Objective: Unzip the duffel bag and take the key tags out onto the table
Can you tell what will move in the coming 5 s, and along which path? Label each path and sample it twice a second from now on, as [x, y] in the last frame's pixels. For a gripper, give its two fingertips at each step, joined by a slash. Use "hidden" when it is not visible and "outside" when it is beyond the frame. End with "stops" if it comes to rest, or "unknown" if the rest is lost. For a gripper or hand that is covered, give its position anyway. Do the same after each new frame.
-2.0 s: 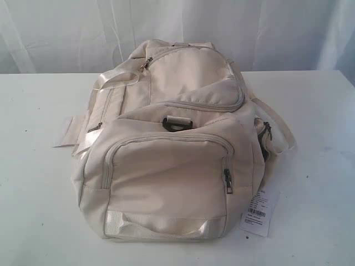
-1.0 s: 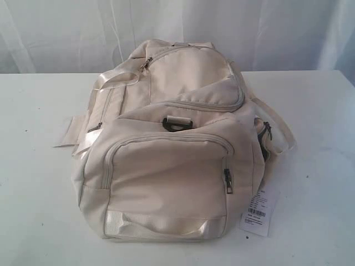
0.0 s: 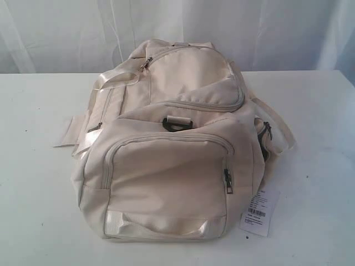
cream duffel bag: [172, 145] [172, 145] [172, 145] [172, 145] [172, 145] [176, 146] [181, 148] [197, 153] [207, 157] [209, 157] [202, 159]
robot's left gripper: outside outside outside outside [8, 216]/[10, 218] [13, 213]/[14, 215] [14, 210]/[16, 211] [14, 208]/[16, 210] [49, 139]/[51, 139] [94, 91]/[116, 91] [119, 111]/[122, 111]
robot's right gripper: outside [261, 163]/[261, 163] [242, 153]/[242, 153] [173, 149]/[173, 149] [98, 167]/[113, 134] [120, 172]/[129, 139] [165, 171]/[167, 166] [287, 203]/[289, 197] [277, 202]/[310, 162] [280, 181]/[322, 145] [279, 183]/[321, 148]

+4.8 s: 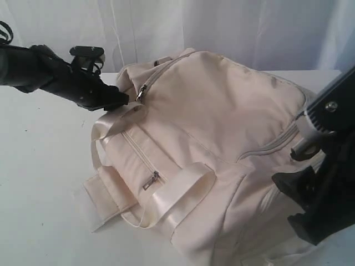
cream duffel bag: [209, 157] [192, 161] [160, 166] [138, 169] [138, 169] [138, 169] [138, 169] [138, 169] [138, 169] [139, 170] [141, 171]
robot's left gripper: [105, 103]/[126, 103] [97, 115]/[100, 114] [6, 155]/[10, 154] [4, 153]/[8, 153] [5, 149]/[9, 149] [7, 147]/[11, 146] [7, 147]/[11, 146] [7, 146]/[11, 145] [8, 146]/[12, 145] [8, 146]/[12, 145] [21, 178]/[24, 177]
robot's right gripper: [279, 183]/[321, 148] [279, 183]/[321, 148] [273, 182]/[313, 145] [225, 144]/[253, 127] [67, 114]/[98, 103] [33, 125]/[68, 125] [16, 146]/[51, 147] [15, 143]/[44, 145] [33, 144]/[44, 145] [59, 115]/[60, 115] [81, 87]/[81, 87]

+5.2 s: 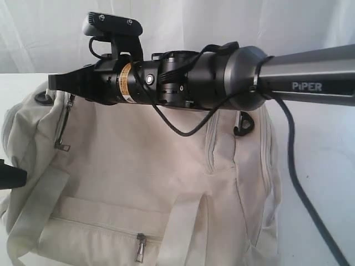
cream duffel bag: [142, 172] [140, 175] [138, 176] [137, 177] [136, 177] [136, 178] stops
robot's left gripper: [21, 183]/[25, 182] [8, 195]/[12, 194] outside outside outside outside outside/[12, 117] [28, 88]/[53, 75] [79, 116]/[89, 116] [87, 149]/[89, 149] [91, 166]/[93, 166]
robot's right gripper: [75, 82]/[76, 82] [73, 64]/[73, 64] [93, 55]/[93, 55] [112, 56]/[113, 56] [124, 65]/[124, 65] [114, 76]/[114, 76] [86, 96]/[86, 96] [114, 138]/[114, 138] [115, 145]/[115, 145] [127, 49]/[140, 54] [103, 88]/[121, 92]

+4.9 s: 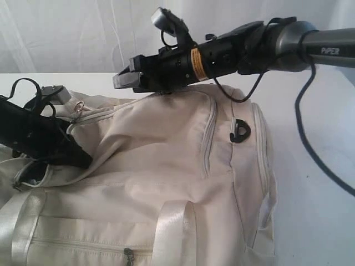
robot's left gripper: [90, 165]/[92, 166] [93, 167]/[95, 167] [95, 167]/[96, 167] [96, 166]/[98, 166] [96, 167]/[98, 167] [96, 166]/[98, 166] [96, 166]/[98, 166] [96, 166]/[98, 166] [97, 168]/[99, 168] stops
robot's right gripper: [112, 83]/[130, 88] [74, 89]/[95, 90] [76, 105]/[97, 106] [69, 113]/[86, 114] [79, 110]/[80, 110] [91, 93]/[91, 94] [78, 93]/[96, 98] [69, 100]/[86, 104] [74, 107]/[93, 113] [72, 114]/[73, 115] [97, 96]/[98, 96]

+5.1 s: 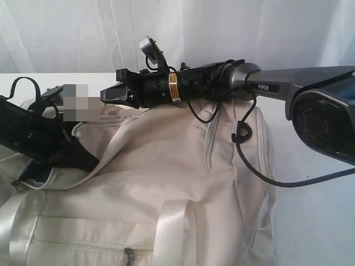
robot's left gripper: [98, 169]/[99, 169] [95, 155]/[96, 155] [91, 148]/[93, 148] [93, 143]/[95, 143] [81, 118]/[99, 125] [62, 76]/[82, 92] [81, 71]/[94, 89] [92, 76]/[102, 98] [92, 104]/[94, 108] [87, 105]/[89, 108] [85, 103]/[87, 106]
robot's right gripper: [100, 96]/[101, 97] [123, 94]/[123, 94] [142, 80]/[142, 80] [142, 83]/[142, 83] [127, 88]/[127, 88] [127, 87]/[127, 88] [127, 88]/[127, 88] [127, 88]/[127, 88] [128, 87]/[128, 87] [163, 62]/[163, 62] [214, 66]/[215, 66]

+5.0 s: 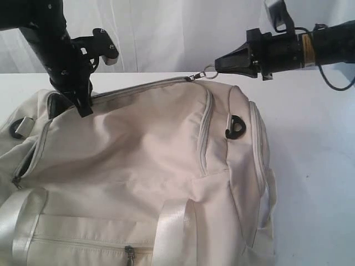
robot's left gripper: [85, 103]/[87, 106] [84, 103]/[86, 106] [84, 107]/[86, 110] [71, 89]/[94, 109] [102, 45]/[104, 45] [126, 69]/[127, 70] [142, 107]/[143, 108] [145, 110]/[146, 110] stops
robot's right gripper: [214, 66]/[215, 66] [234, 77]/[234, 78] [237, 95]/[237, 95] [237, 85]/[237, 85] [237, 83]/[237, 83] [238, 88]/[238, 88] [250, 61]/[251, 62] [211, 34]/[228, 47] [196, 66]/[209, 79] [179, 76]/[188, 86] [184, 71]/[184, 71]

